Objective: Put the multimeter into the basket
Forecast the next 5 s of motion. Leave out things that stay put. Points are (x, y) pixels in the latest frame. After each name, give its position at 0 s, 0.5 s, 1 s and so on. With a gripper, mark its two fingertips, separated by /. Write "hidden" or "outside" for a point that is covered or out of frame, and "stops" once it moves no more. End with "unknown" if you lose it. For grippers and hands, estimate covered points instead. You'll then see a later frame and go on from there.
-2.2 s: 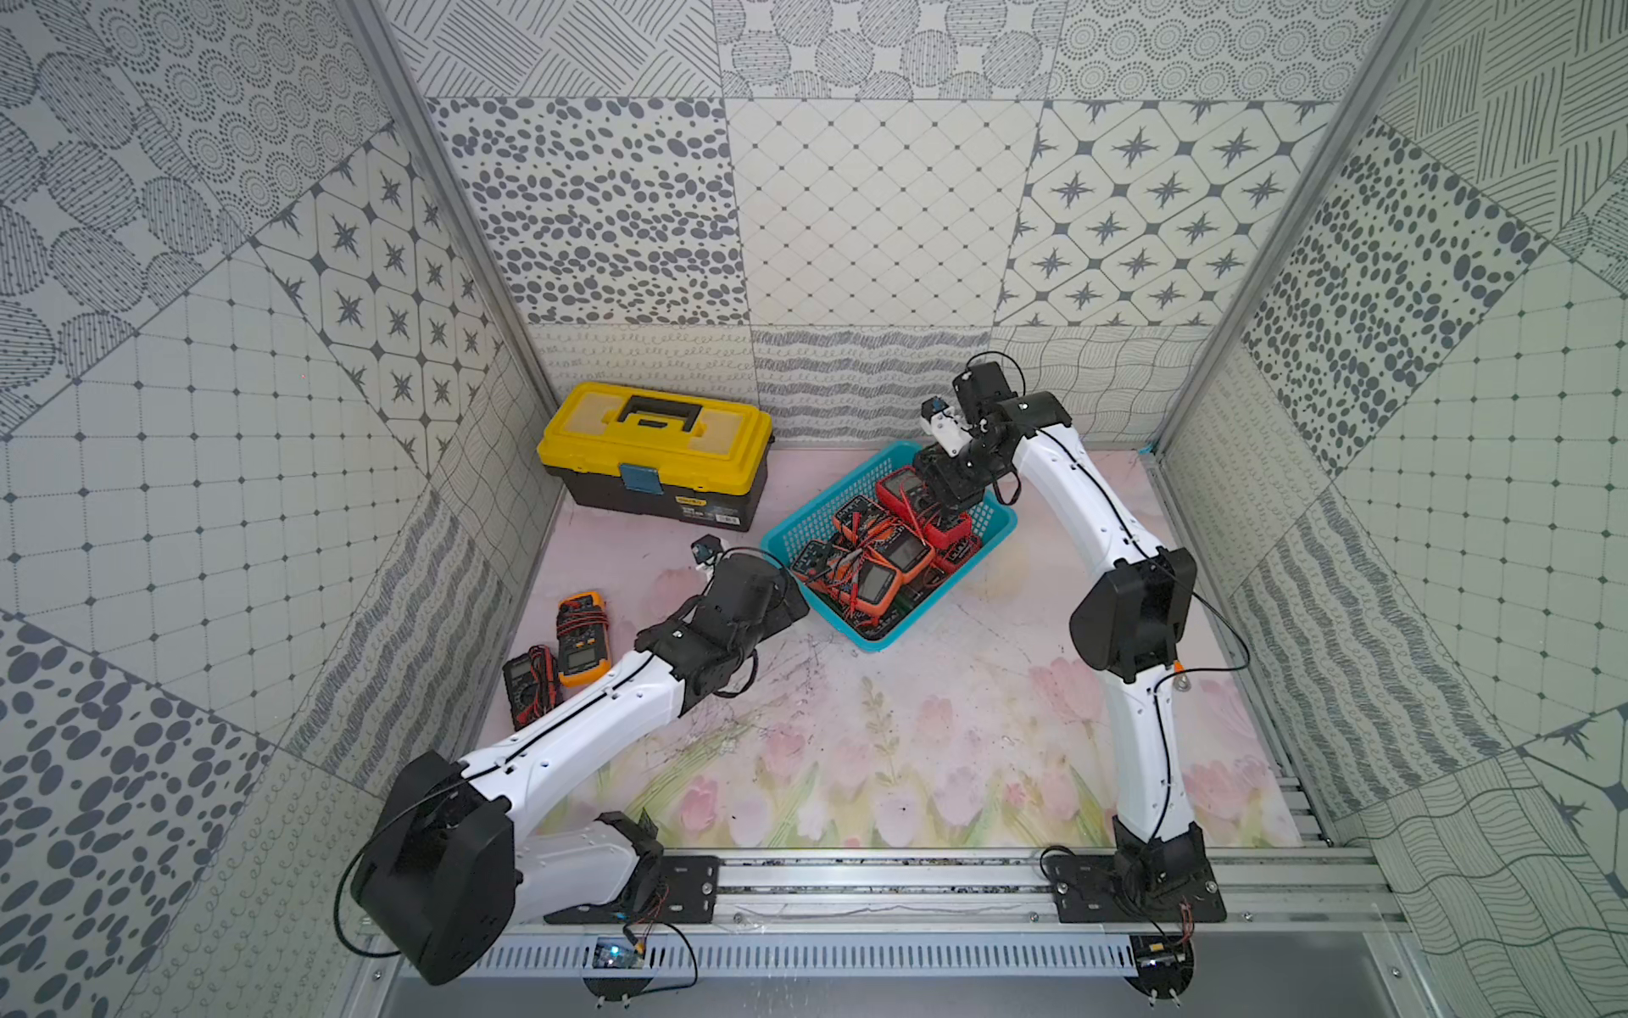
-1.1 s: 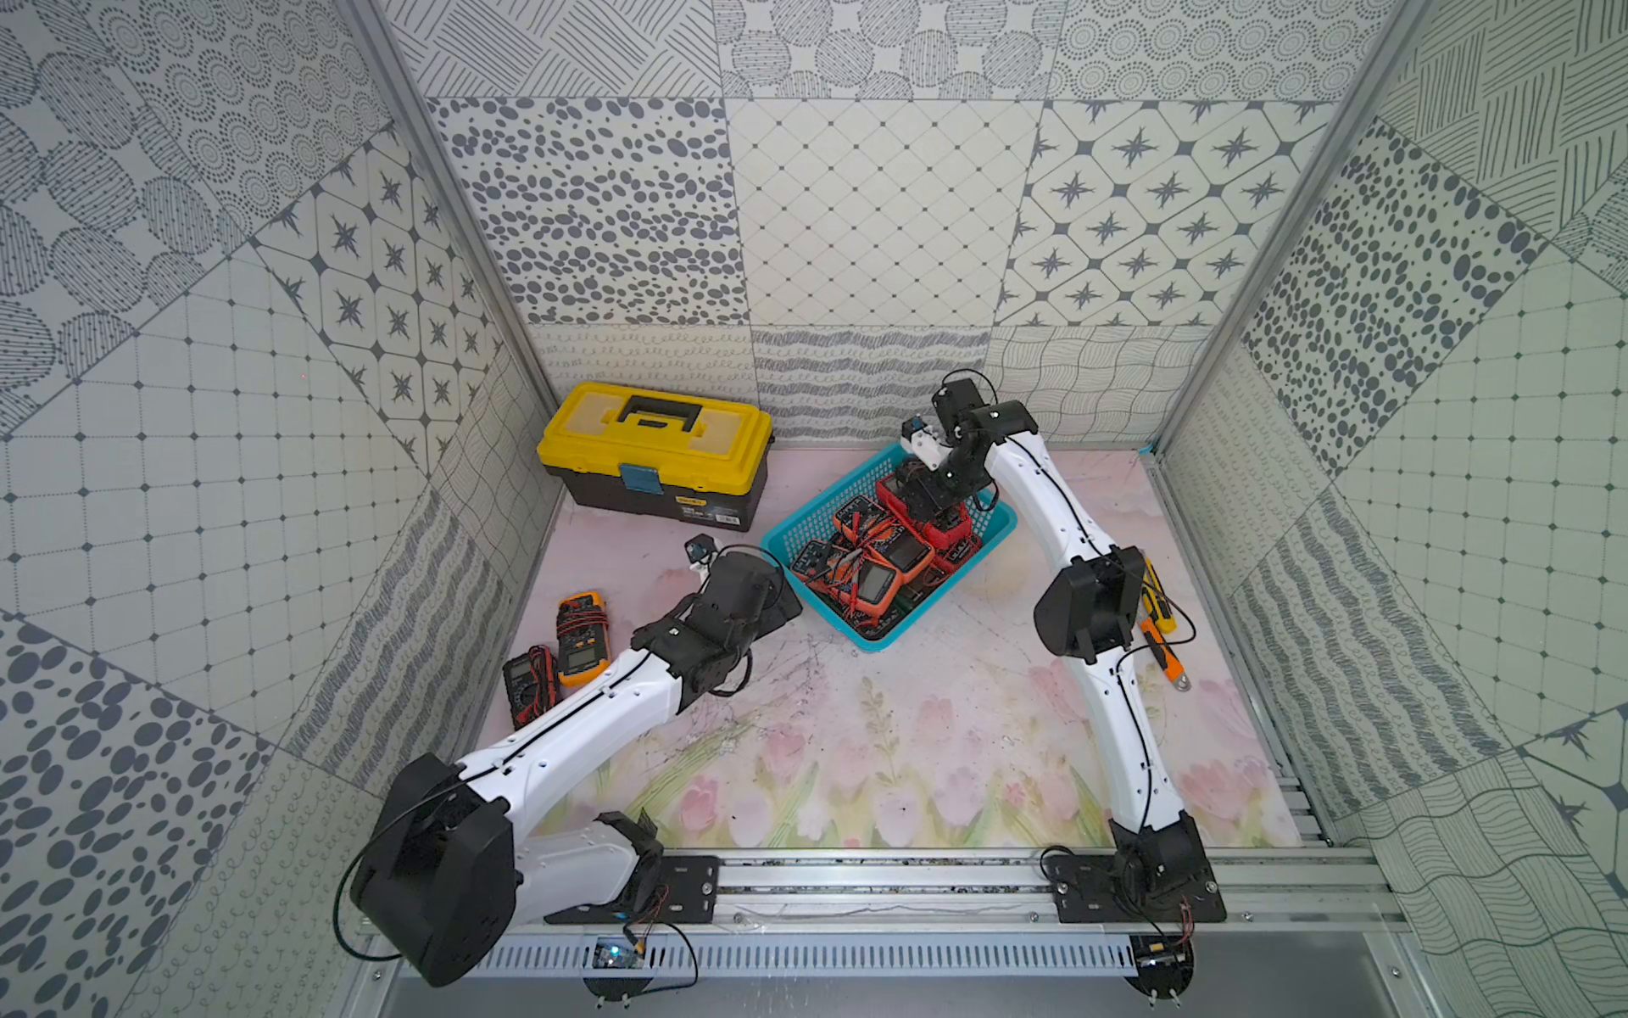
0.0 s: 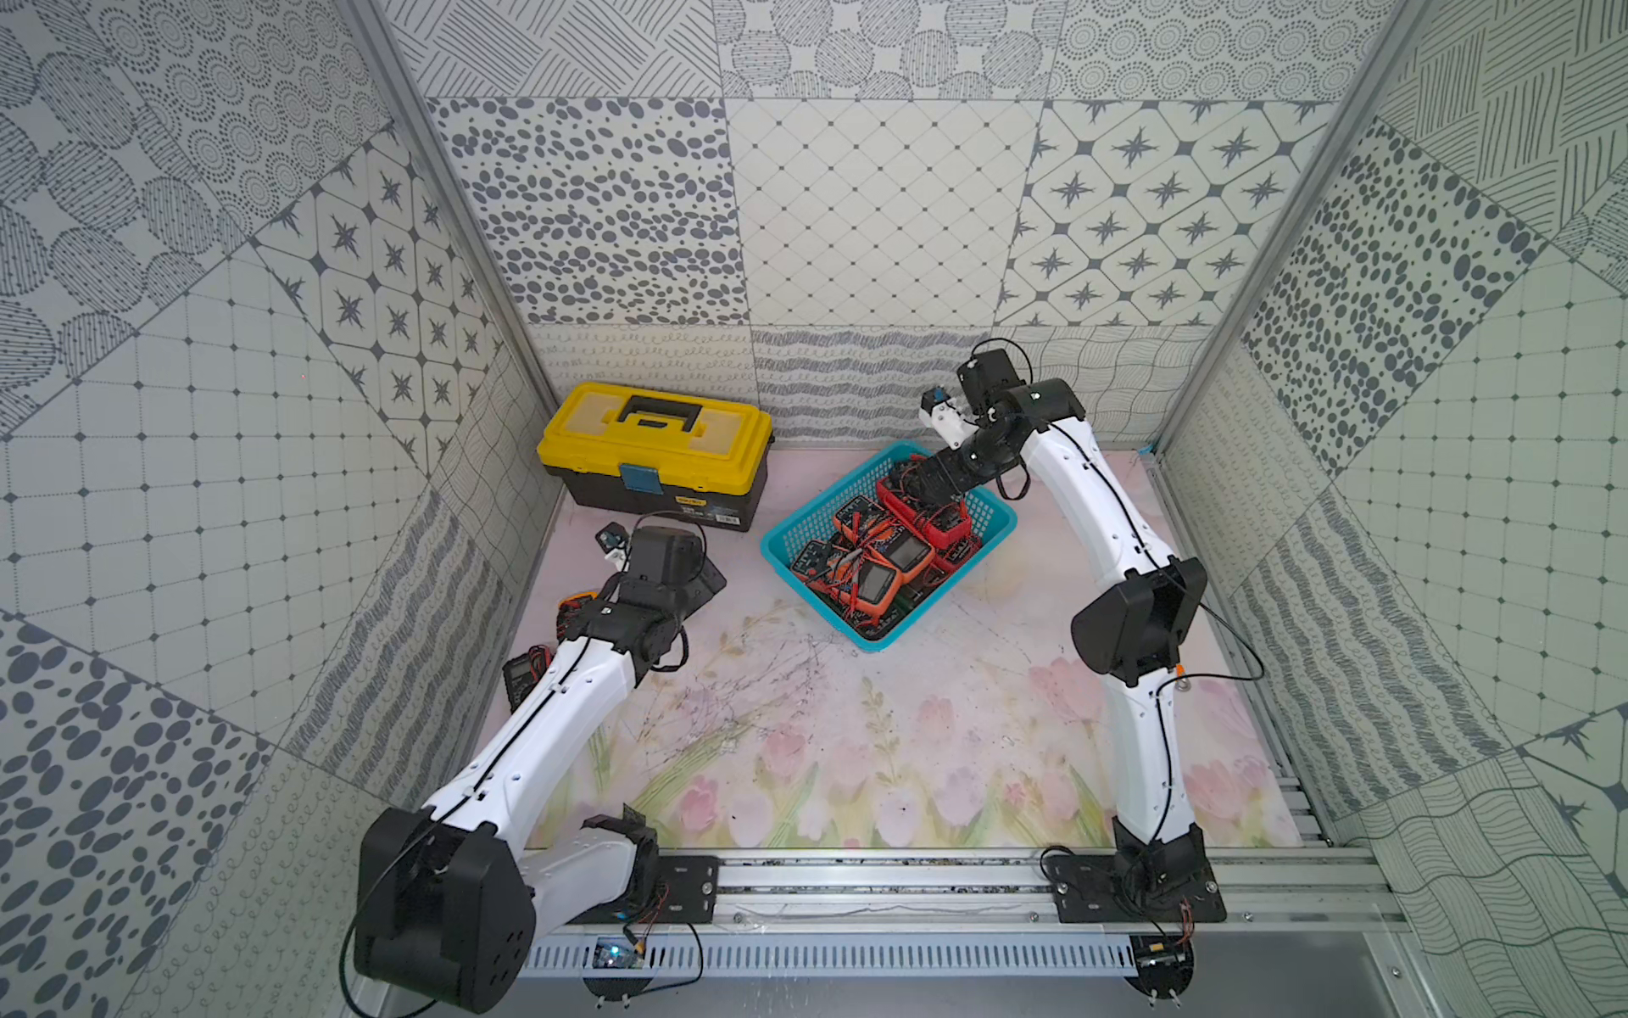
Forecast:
robot's left gripper: (648, 604)/(701, 565) (573, 630)/(624, 588) (576, 623)/(614, 598) (592, 647)/(633, 616) (624, 662)/(662, 628) (607, 657)/(644, 623) (566, 663)/(608, 628) (576, 665)/(619, 638) (605, 650)/(650, 624) (579, 645)/(624, 614) (571, 680)/(614, 646)
robot's right gripper: (924, 497)/(969, 471) (936, 509)/(989, 486) (968, 518)/(1029, 502) stops

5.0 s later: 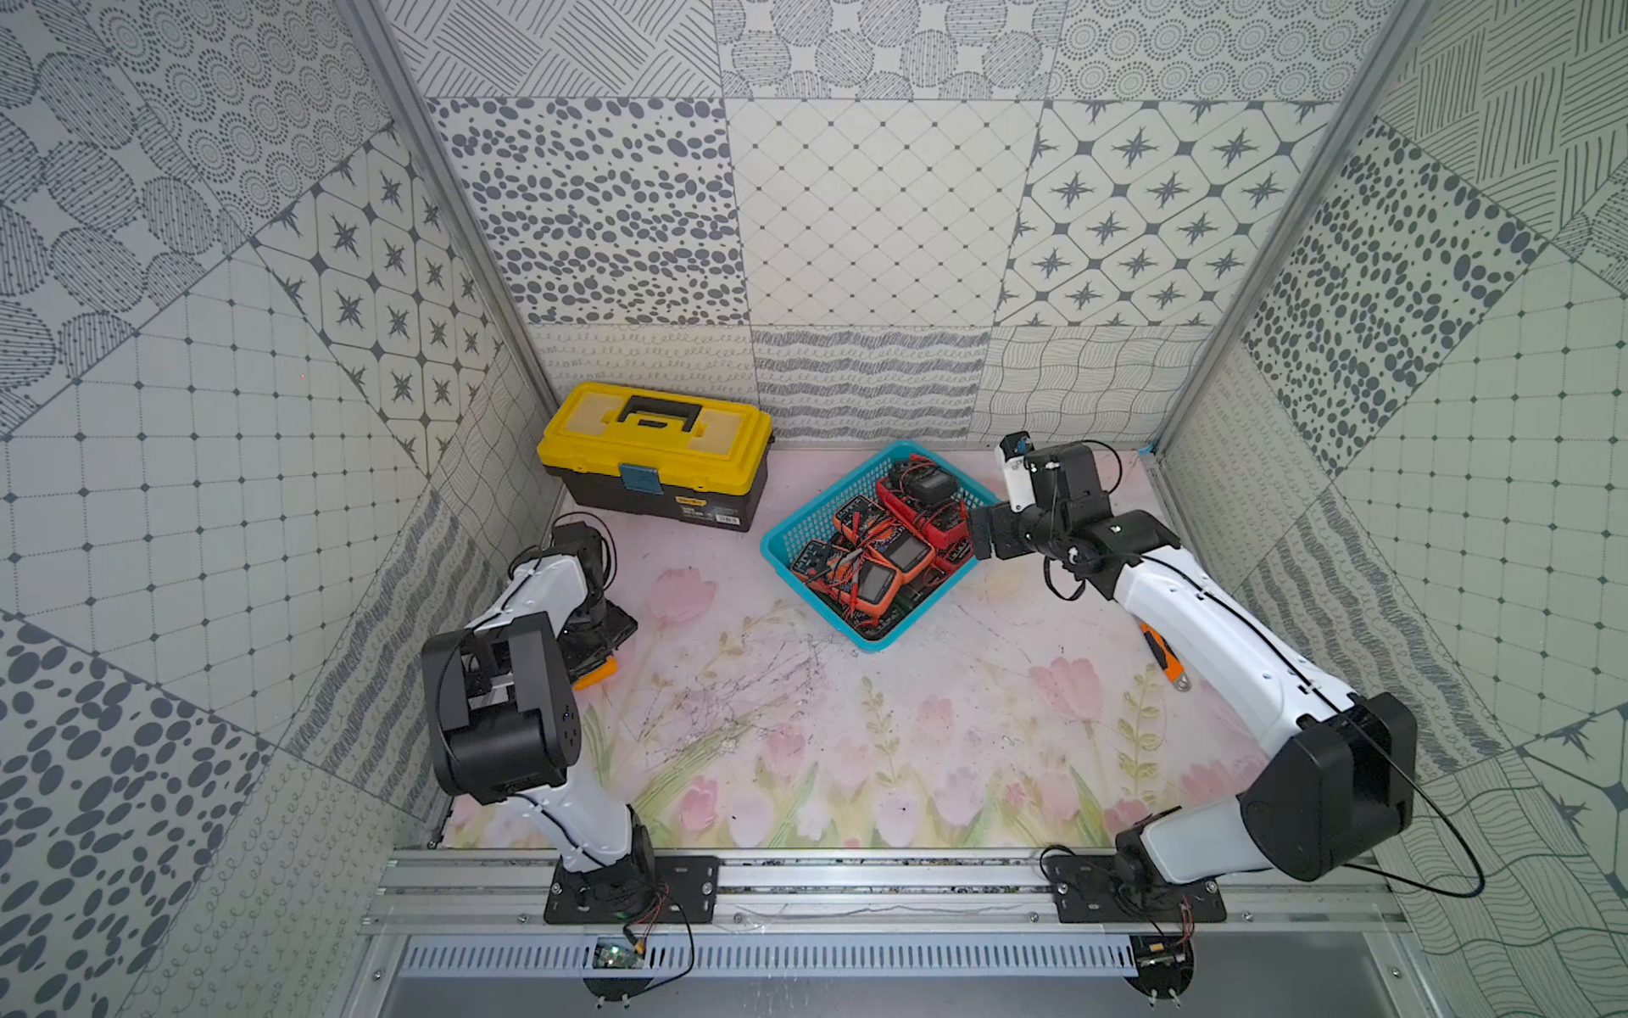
yellow-orange multimeter: (582, 644) (575, 644) (580, 639) (601, 624) (632, 603) (706, 571) (809, 543) (876, 533) stops
robot's left gripper: (571, 680)/(614, 646) (568, 685)/(609, 655) (583, 670)/(611, 651) (596, 656)/(616, 645) (632, 651)/(653, 644) (701, 621)/(723, 626) (784, 575)/(798, 590) (845, 545)/(853, 564) (854, 538)/(858, 556) (842, 513)/(858, 566) (727, 508)/(787, 544)
robot's right gripper: (971, 524)/(1031, 509) (962, 530)/(1020, 514) (958, 530)/(1015, 514) (957, 530)/(1014, 514) (938, 533)/(991, 523) (922, 520)/(972, 518) (917, 490)/(943, 510) (875, 518)/(900, 545) stops

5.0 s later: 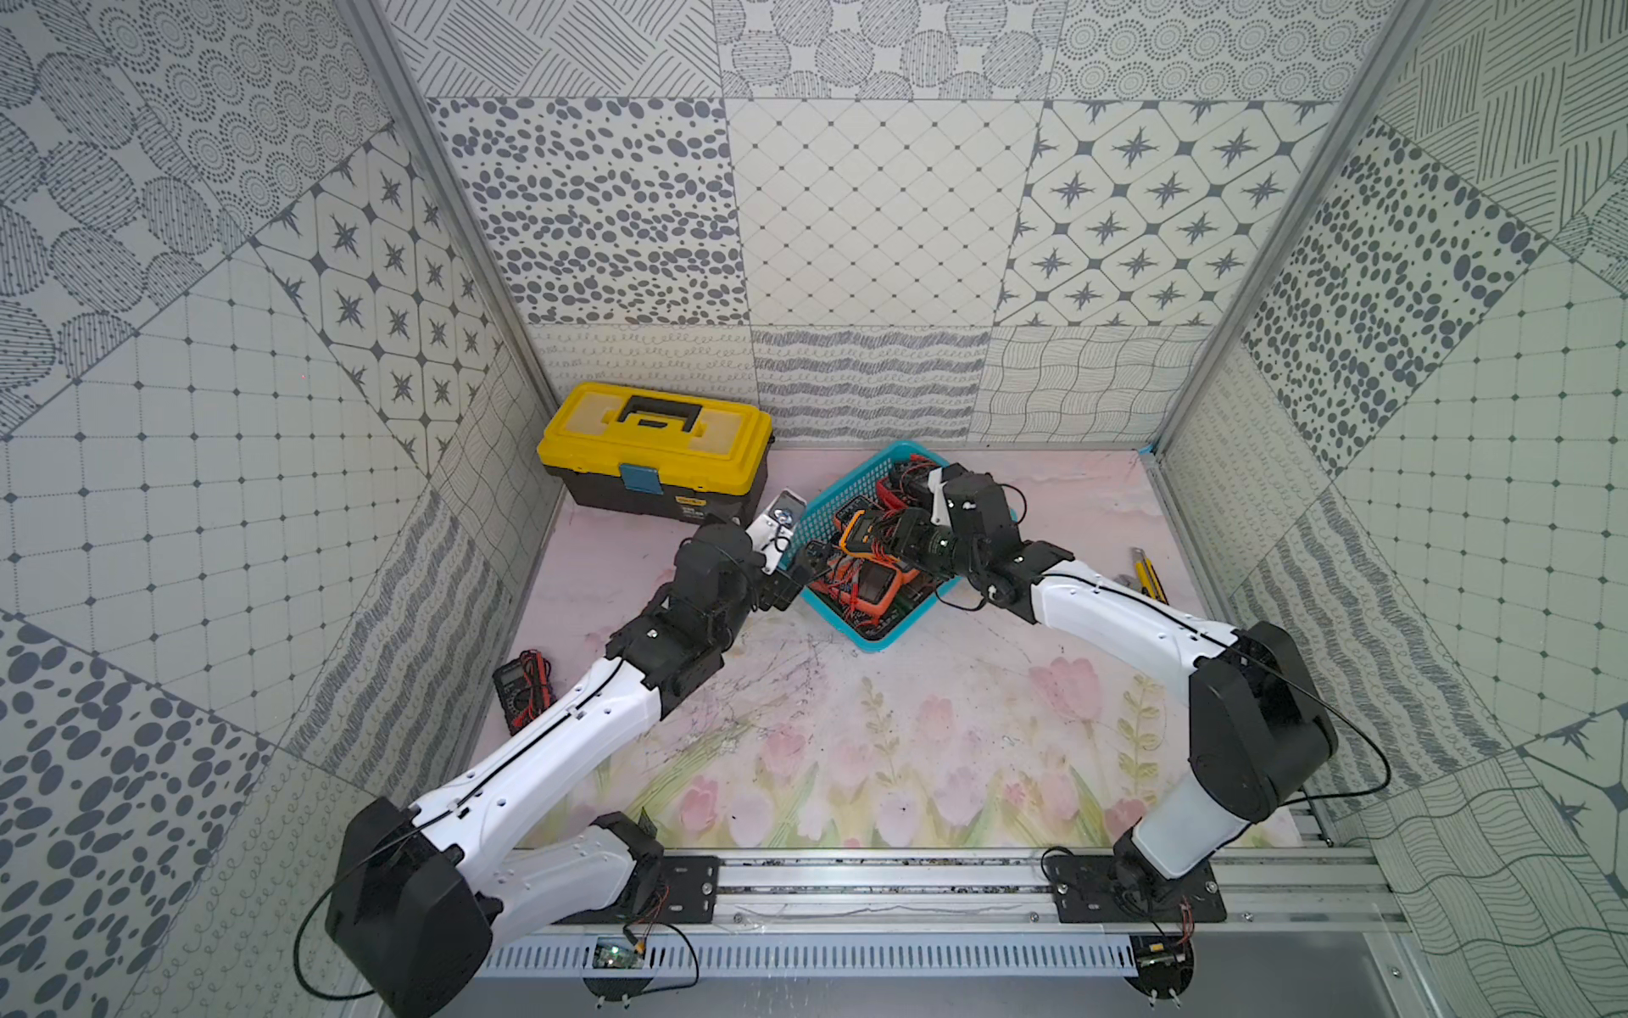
black multimeter with red leads: (524, 687) (524, 687) (524, 687) hidden hidden hidden (525, 687) (530, 689) (542, 687) (541, 685) (556, 652)
robot's left gripper: (740, 506)/(798, 546) (595, 605)/(665, 592) (554, 654)/(621, 624) (534, 668)/(601, 634) (522, 721)/(578, 677) (516, 731)/(569, 682) (509, 731)/(562, 681) (507, 720)/(559, 673) (530, 725)/(571, 685) (546, 720)/(574, 690) (553, 681)/(587, 646)
robot's right gripper: (877, 527)/(895, 538) (869, 501)/(888, 513) (862, 514)/(899, 537) (886, 521)/(932, 546) (929, 505)/(982, 526) (940, 523)/(995, 540) (943, 523)/(998, 539) (942, 528)/(997, 541) (964, 518)/(1018, 535) stops

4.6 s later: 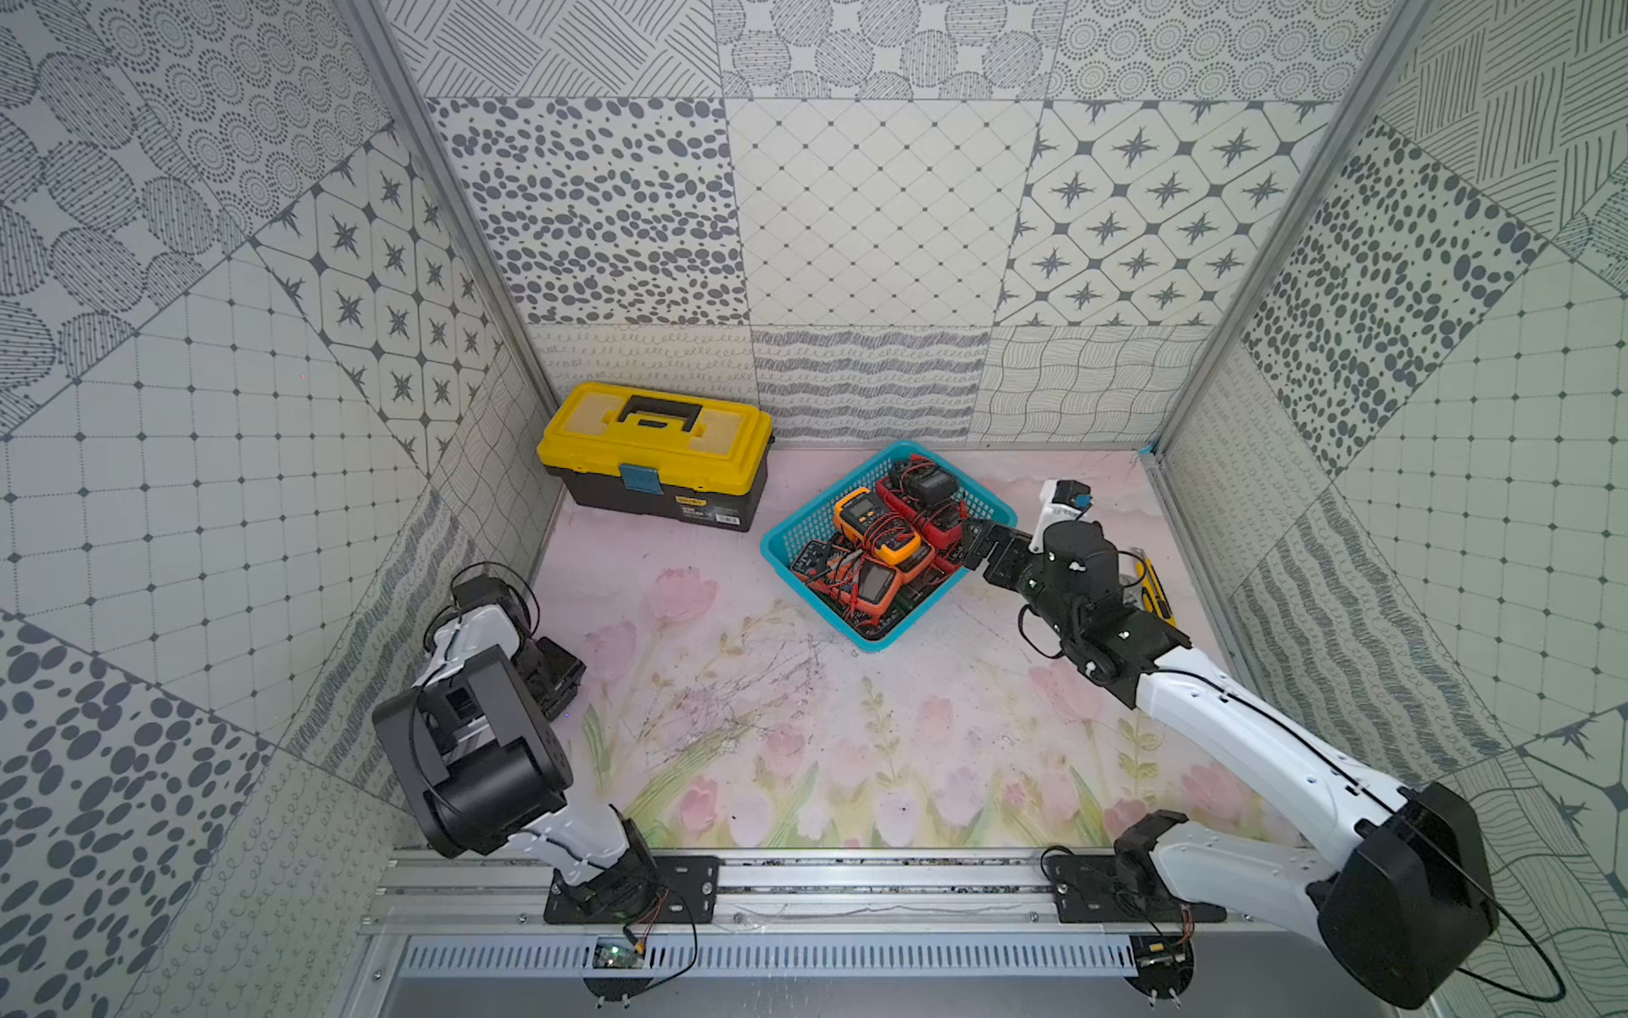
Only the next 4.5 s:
black multimeter with red leads: (539, 682) (562, 641) (720, 593) (842, 565) stops
robot's left gripper: (542, 719)/(573, 686) (569, 660)/(603, 624) (719, 616)/(754, 586) (838, 599)/(868, 568) (860, 606)/(884, 571) (856, 603)/(895, 554) (804, 598)/(845, 547) (697, 602)/(758, 584) (646, 626)/(707, 620) (661, 610)/(719, 609)
robot's right gripper: (968, 522)/(1021, 540) (968, 528)/(1022, 543) (969, 528)/(1027, 542) (974, 528)/(1032, 542) (976, 533)/(1034, 546) (979, 533)/(1037, 546) (1013, 529)/(1077, 545) (1105, 554)/(1170, 586) (1071, 582)/(1135, 597) (1045, 574)/(1106, 579)

